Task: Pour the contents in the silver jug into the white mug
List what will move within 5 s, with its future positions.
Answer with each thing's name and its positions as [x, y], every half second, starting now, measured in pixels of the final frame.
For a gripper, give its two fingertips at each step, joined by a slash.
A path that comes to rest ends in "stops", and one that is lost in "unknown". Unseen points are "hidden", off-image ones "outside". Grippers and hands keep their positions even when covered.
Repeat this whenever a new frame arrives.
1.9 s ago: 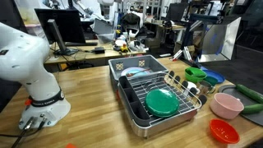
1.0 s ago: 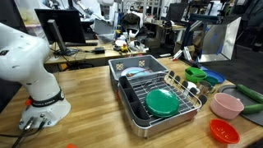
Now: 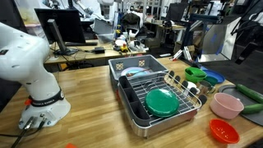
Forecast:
gripper: [242, 59]/[238, 63] [231, 71]/[230, 76] [231, 72]/[231, 77] [229, 80]/[229, 86] [227, 78]/[226, 84] [221, 84]/[221, 90] [220, 84]/[219, 90] [217, 86]/[216, 91] [214, 88]/[214, 93] [212, 87]/[212, 91] [211, 92]/[211, 93]

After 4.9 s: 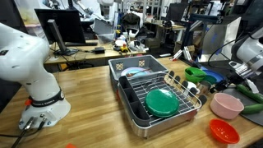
silver jug: [204, 88] [206, 86] [208, 85] [210, 83] [211, 80] [210, 77] [210, 76] [209, 75] [208, 75] [208, 74] [206, 75]
gripper: [212, 91]/[212, 93] [212, 93]/[212, 93] [216, 93]/[217, 94] [219, 86]/[220, 87] [220, 81]/[221, 82] [222, 73]/[222, 75] [221, 73]/[221, 75] [220, 73]/[220, 75] [219, 69]/[220, 71] [215, 68]/[216, 70] [210, 70]/[211, 72]

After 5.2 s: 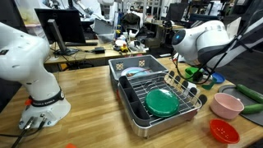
silver jug: [205, 76] [205, 78] [204, 77] [204, 76] [203, 76] [203, 74] [202, 75] [200, 72] [201, 69] stops
gripper: [209, 71]/[211, 72] [208, 70]/[209, 71] [205, 67]/[207, 69] [205, 68]/[207, 70] [203, 69]/[206, 70] [203, 68]/[205, 70] [201, 67]/[203, 69] [199, 64]/[202, 66] stops

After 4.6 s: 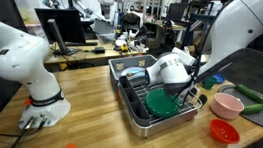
gripper: [201, 65]/[203, 67] [201, 64]/[203, 66] [201, 63]/[204, 65] [202, 63]/[205, 64] [203, 61]/[205, 62] [202, 60]/[205, 61] [202, 60]/[204, 62] [202, 60]/[204, 61] [202, 59]/[204, 60] [204, 62]/[206, 64] [204, 65]/[205, 67]

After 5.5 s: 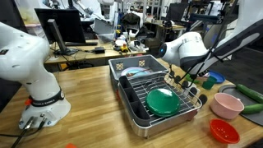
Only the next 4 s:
silver jug: [202, 76] [204, 78] [204, 83] [206, 85] [208, 88] [208, 91] stops
gripper: [205, 69]/[206, 71] [213, 74]/[213, 76] [213, 83]/[213, 85] [217, 90]/[216, 92] [217, 90]/[216, 92] [217, 87]/[214, 94] [219, 82]/[213, 93] [221, 80]/[215, 92] [221, 80]/[216, 92]

